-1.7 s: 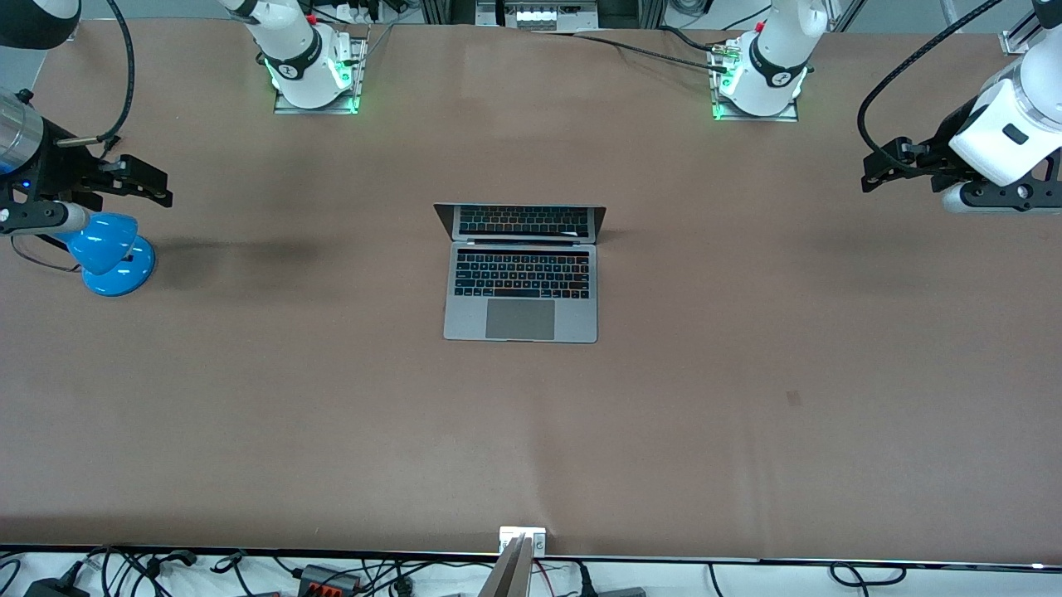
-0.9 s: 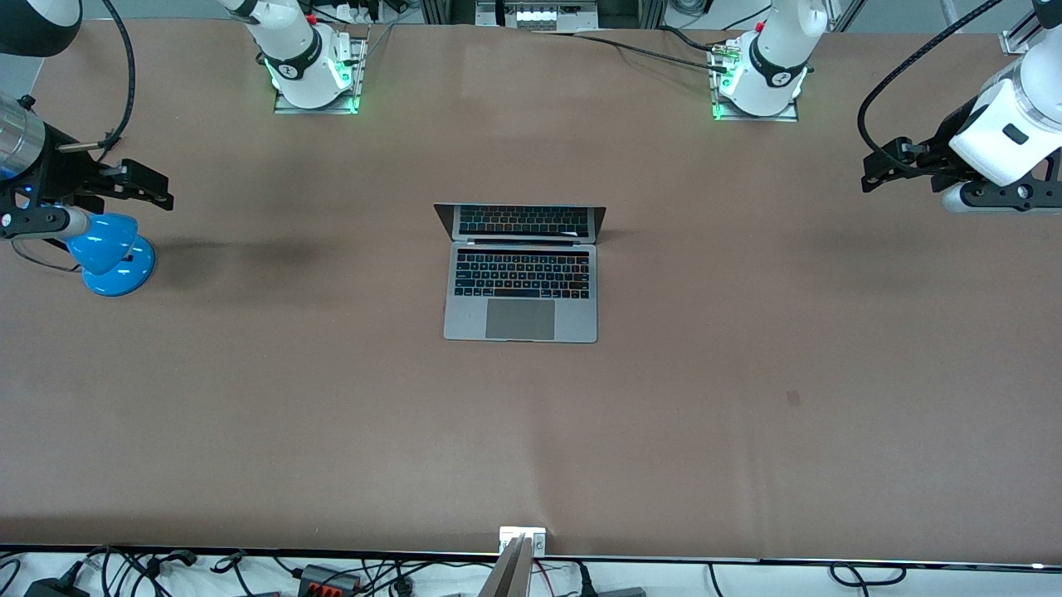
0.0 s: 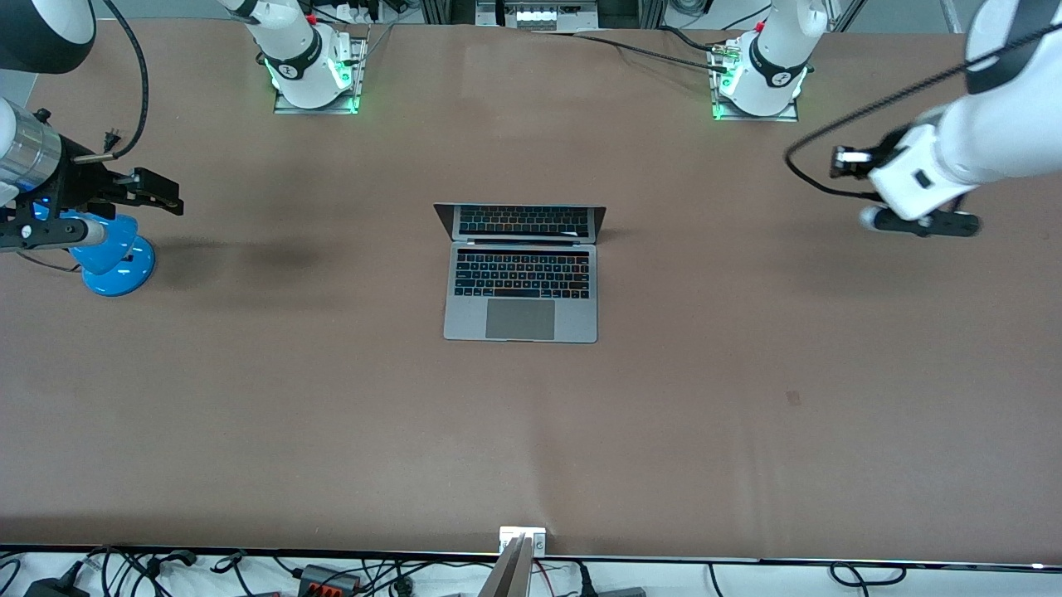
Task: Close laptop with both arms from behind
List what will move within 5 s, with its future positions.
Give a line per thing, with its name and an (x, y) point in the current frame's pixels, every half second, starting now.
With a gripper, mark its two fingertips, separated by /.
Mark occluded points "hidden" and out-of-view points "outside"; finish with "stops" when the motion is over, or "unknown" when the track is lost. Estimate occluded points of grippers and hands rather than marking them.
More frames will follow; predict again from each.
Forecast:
robot's left gripper: (829, 170)/(853, 172) (777, 163)/(778, 164) (701, 173)/(702, 174) (631, 168)/(631, 168) (604, 170)/(604, 170) (592, 183)/(592, 183) (588, 191)/(589, 191) (586, 198)/(586, 198) (583, 214)/(584, 214) (582, 251)/(583, 251) (577, 268)/(578, 268)
robot's right gripper: (116, 214)/(179, 210) (137, 213)/(193, 208) (184, 182)/(192, 182) (276, 165)/(277, 164) (369, 146)/(370, 146) (429, 152)/(430, 152) (456, 183)/(457, 183) (469, 211)/(470, 210) (466, 240)/(466, 240) (461, 270)/(461, 270) (469, 287)/(469, 287)

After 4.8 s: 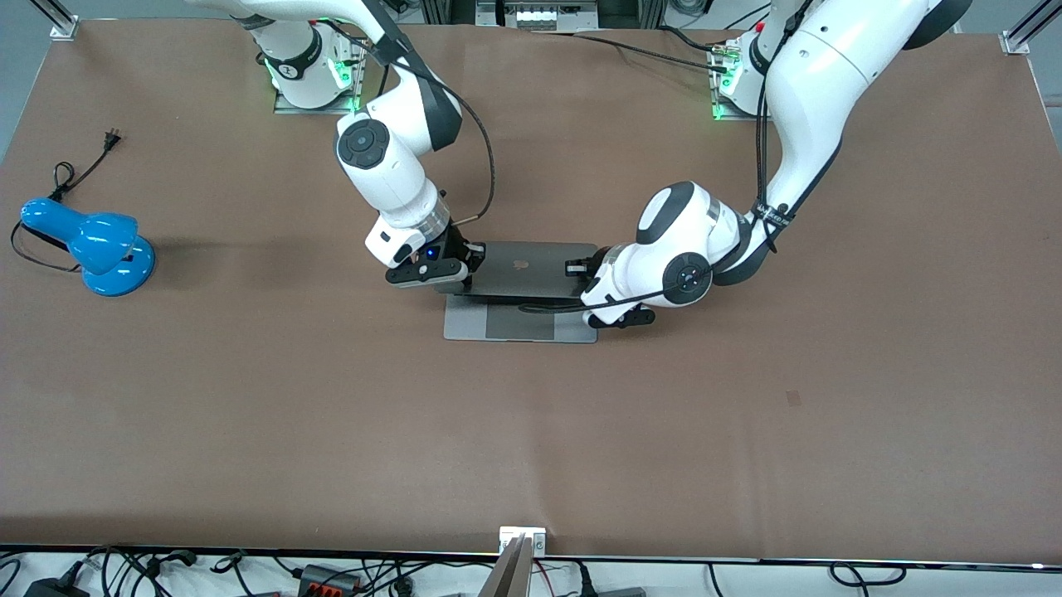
robot's left gripper: (577, 265)/(578, 265) (578, 276)/(578, 276) (576, 282)/(576, 282) (575, 283)/(575, 283) (575, 283)/(575, 283) (575, 283)/(575, 283) (582, 288)/(584, 288) (633, 273)/(636, 274) (700, 244)/(719, 248) (811, 225)/(874, 232) (832, 212)/(903, 217)
robot's right gripper: (467, 282)/(468, 282) (471, 296)/(472, 296) (477, 306)/(477, 306) (480, 311)/(480, 311) (482, 311)/(482, 311) (477, 309)/(478, 309) (426, 289)/(430, 289) (292, 231)/(333, 230) (182, 205)/(245, 209) (154, 228)/(221, 224) (114, 195)/(176, 194)

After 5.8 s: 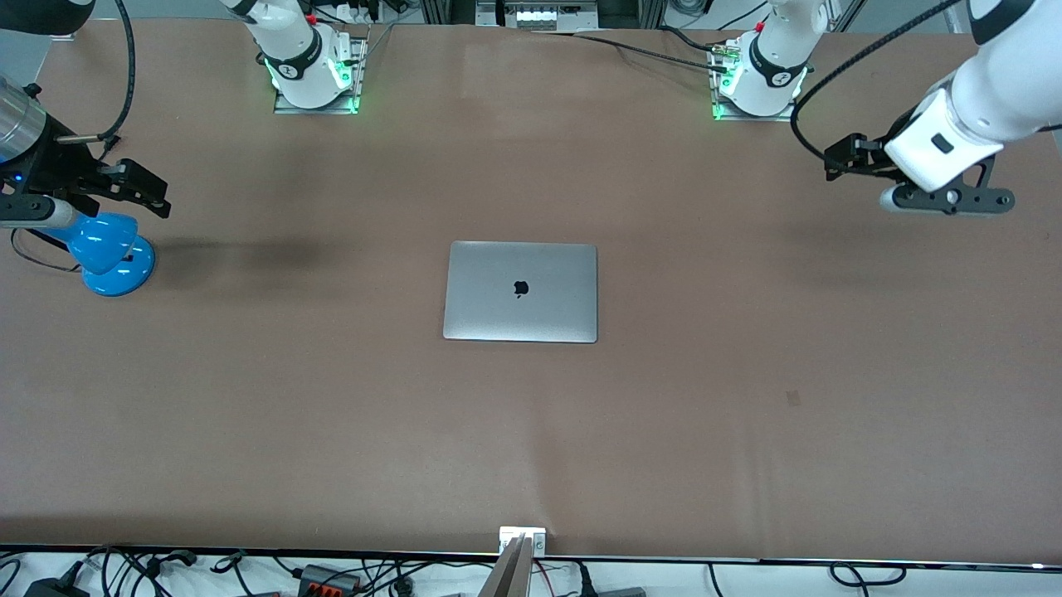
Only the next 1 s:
robot's left gripper: (829, 175)/(894, 178) (845, 176)/(912, 180) (850, 186)/(914, 191)

